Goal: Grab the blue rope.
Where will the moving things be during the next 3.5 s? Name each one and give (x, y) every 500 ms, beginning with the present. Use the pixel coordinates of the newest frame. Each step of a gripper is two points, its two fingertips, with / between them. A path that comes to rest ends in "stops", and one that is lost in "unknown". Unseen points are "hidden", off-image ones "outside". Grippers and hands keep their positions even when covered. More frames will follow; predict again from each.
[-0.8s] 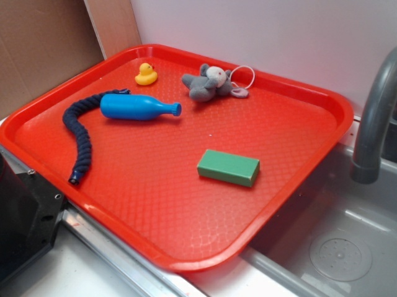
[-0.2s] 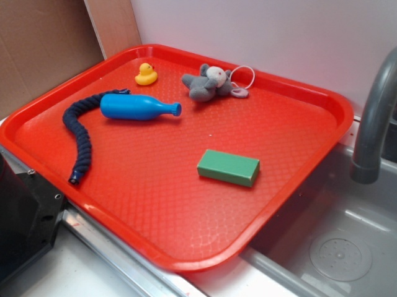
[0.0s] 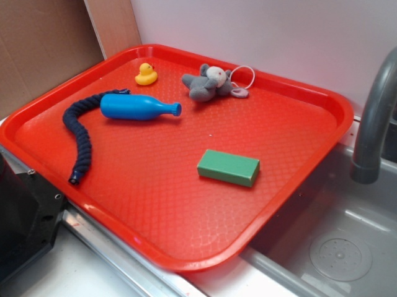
dark blue rope: (77, 126) (77, 126) (77, 126) (77, 126) (76, 126) (74, 124) (72, 105) (63, 49)
robot's right gripper: outside outside (17, 38)/(64, 41) (48, 79)/(89, 85) (43, 107)/(82, 115) (53, 110)/(76, 114) (62, 101)/(75, 102) (46, 20)/(58, 19)

